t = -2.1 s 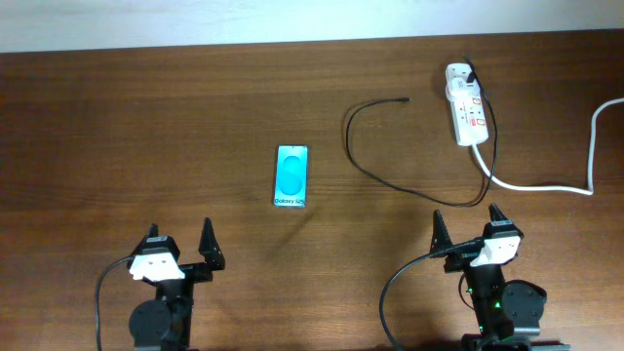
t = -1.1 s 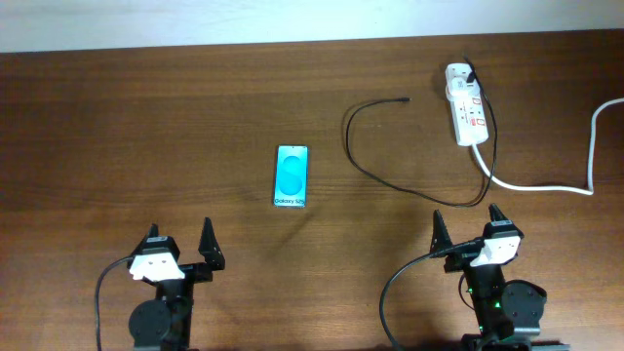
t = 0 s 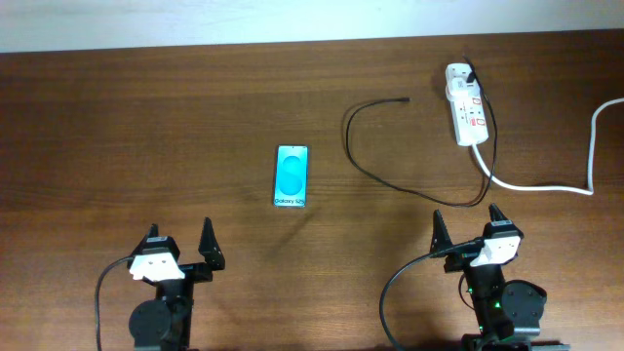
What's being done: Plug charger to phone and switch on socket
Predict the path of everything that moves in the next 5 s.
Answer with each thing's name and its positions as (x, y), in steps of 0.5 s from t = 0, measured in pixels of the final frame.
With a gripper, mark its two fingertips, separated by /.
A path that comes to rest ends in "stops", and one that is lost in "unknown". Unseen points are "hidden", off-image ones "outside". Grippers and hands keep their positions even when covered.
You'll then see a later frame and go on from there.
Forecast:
robot's left gripper: (158, 225)/(208, 219) (145, 218)/(201, 215) (132, 188)/(195, 190) (157, 143)/(215, 147) (196, 150)/(247, 162) (247, 130)/(291, 142) (257, 163)/(300, 163) (268, 173)/(309, 176) (266, 170)/(308, 171) (271, 166)/(313, 169) (271, 171)/(312, 173)

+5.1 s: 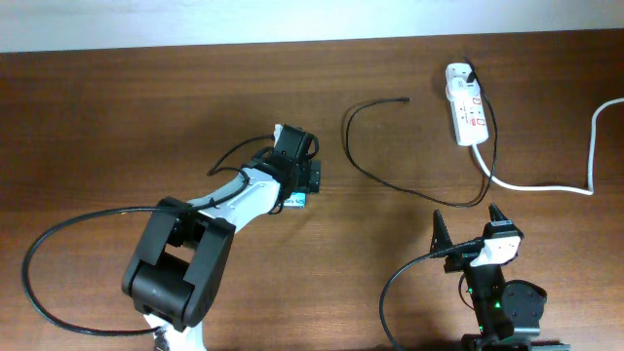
blue-screen Galaxy phone: (291, 175) (289, 175) (288, 176) (289, 175) (287, 166) (277, 159) (261, 166) (249, 169) (259, 167) (264, 160) (264, 157)
robot's left gripper: (271, 171)/(312, 173) (272, 173)/(307, 175) (275, 173)/(304, 175) (278, 174)/(307, 176) (275, 157)/(306, 159) (260, 157)/(295, 158) (237, 165)/(276, 167) (232, 168)/(272, 168) (242, 170)/(277, 158) (253, 164)/(285, 148) (253, 163)/(285, 147)
robot's right gripper: (437, 212)/(488, 207) (437, 212)/(488, 207) (437, 212)/(488, 207) (437, 212)/(488, 207) (437, 212)/(488, 207) (437, 212)/(488, 207) (437, 212)/(488, 207) (400, 237)/(427, 221) (390, 255)/(403, 240) (410, 228)/(410, 236) (398, 221)/(407, 234)

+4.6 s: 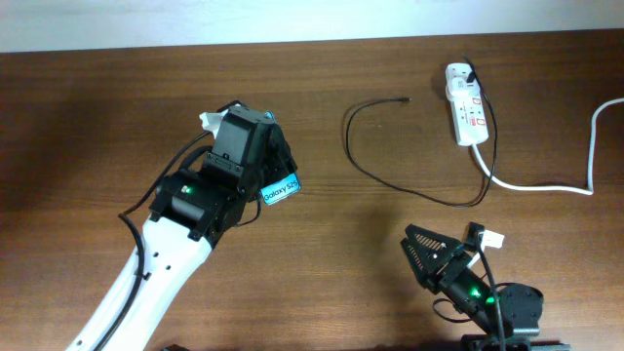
blue-screen Galaxy phone: (264, 159) (264, 156) (262, 153) (257, 150) (253, 147) stops
robot's left gripper: (253, 163)/(285, 147) (253, 163)/(285, 147) (253, 158)/(281, 135) (244, 154)/(269, 128) stops
robot's right gripper: (408, 228)/(404, 241) (396, 206)/(412, 221) (325, 203)/(349, 189) (300, 183)/(317, 169) (284, 170)/(297, 162) (278, 168)/(288, 163) (277, 167)/(288, 162) (279, 164)/(287, 161) (277, 164)/(284, 162) (272, 163)/(277, 162) (264, 161)/(266, 160)

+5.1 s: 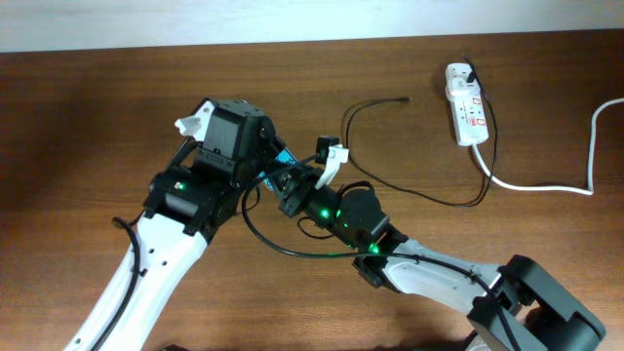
blue-screen Galaxy phone: (252, 147) (247, 150) (250, 151) (272, 158) (291, 161) (292, 155) (293, 148) (287, 146) (279, 145) (274, 146) (271, 146)
robot's left gripper: (245, 156)/(270, 130) (239, 164)/(274, 126) (238, 162)/(275, 127) (220, 164)/(269, 141) (148, 202)/(198, 166) (183, 193)/(217, 158) (214, 190)/(236, 150) (248, 161)/(266, 124) (253, 153)/(262, 133) (257, 148)/(262, 134) (259, 146)/(261, 138)
robot's right gripper: (265, 161)/(265, 161) (261, 167)/(261, 166) (269, 166)/(269, 166) (301, 151)/(301, 151) (303, 175)/(303, 175) (307, 180)/(307, 180) (310, 160)/(310, 160) (296, 160)/(296, 161) (289, 156)/(289, 156) (286, 158)/(286, 158) (284, 158)/(284, 159)

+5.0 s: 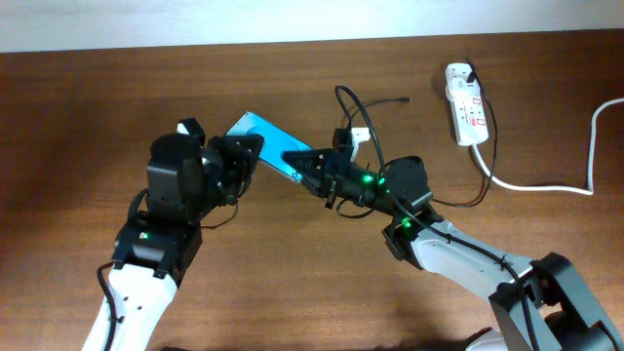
blue-screen Galaxy phone: (271, 146) (269, 147) (267, 149) (265, 153) (259, 156) (249, 160) (241, 160) (237, 159) stops
black charger cable: (427, 154) (427, 154) (427, 154) (427, 154) (427, 154) (427, 154) (427, 154) (429, 154) (436, 153) (443, 151) (460, 161)
robot's left gripper: (259, 146)/(261, 138) (258, 143)/(259, 140) (258, 146)/(259, 145) (256, 147)/(257, 146) (251, 148)/(252, 147) (238, 153)/(239, 153) (228, 152)/(230, 151) stops
robot's right gripper: (284, 158)/(284, 159) (283, 158)/(283, 158) (282, 162)/(281, 168) (297, 147)/(297, 163) (324, 159)/(343, 179) (362, 128)/(403, 142) (353, 103)/(391, 114) (337, 114)/(372, 123) (365, 98)/(389, 111) (368, 109)/(373, 111) (381, 159)/(381, 159)

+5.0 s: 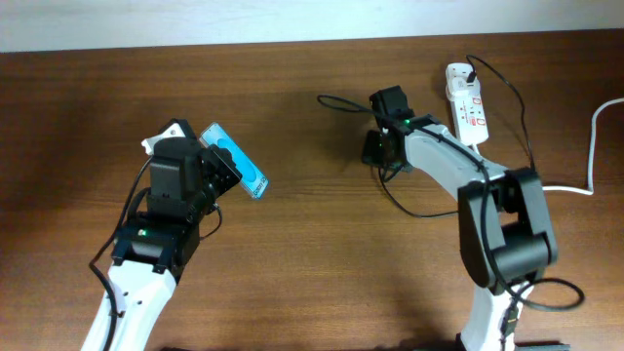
blue-screen Galaxy phone: (234, 161) (240, 169) (244, 172) (244, 172) (244, 175) (243, 177) (243, 177) (247, 169) (259, 144) (270, 126) (280, 135)
black charger cable: (460, 161) (467, 172) (466, 179) (459, 173) (453, 169) (452, 168) (456, 172) (460, 175) (447, 180) (430, 185) (425, 186)
robot's left gripper: (225, 155)/(226, 154) (230, 161)/(231, 160) (235, 164)/(236, 163) (235, 164)/(236, 163) (235, 165)/(236, 164) (234, 170)/(235, 169) (234, 170)/(235, 169) (234, 168)/(235, 167) (260, 122)/(260, 122) (257, 111)/(258, 111) (269, 124)/(269, 124)
robot's right gripper: (381, 159)/(381, 159) (383, 197)/(383, 197) (383, 218)/(391, 217) (357, 199)/(398, 197) (337, 165)/(371, 168) (357, 160)/(376, 168) (367, 169)/(367, 169) (372, 184)/(373, 184) (348, 211)/(348, 211) (318, 212)/(318, 212) (312, 213)/(312, 212)

